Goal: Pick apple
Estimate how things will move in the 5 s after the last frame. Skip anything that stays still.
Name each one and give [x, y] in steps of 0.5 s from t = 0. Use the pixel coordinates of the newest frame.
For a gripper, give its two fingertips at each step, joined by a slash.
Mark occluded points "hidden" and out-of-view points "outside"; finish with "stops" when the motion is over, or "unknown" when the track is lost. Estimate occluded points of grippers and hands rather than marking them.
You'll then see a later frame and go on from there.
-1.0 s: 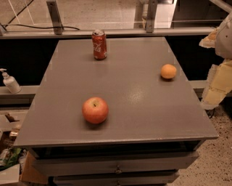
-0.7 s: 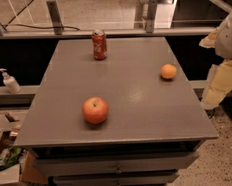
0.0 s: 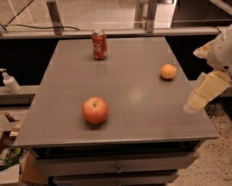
red apple: [95, 110] [95, 110] [95, 110] [95, 110] [95, 110] [95, 110] [94, 111] [93, 113] [92, 114] [90, 111] [89, 108]
robot gripper: [194, 53]/[186, 110] [183, 57]/[174, 113] [176, 61]/[166, 116] [157, 73]/[146, 126] [140, 80]/[128, 132] [124, 85]/[112, 136] [112, 90]/[101, 135] [103, 96]/[93, 131] [93, 101]/[85, 128] [92, 98]/[83, 124] [91, 95]/[82, 120]

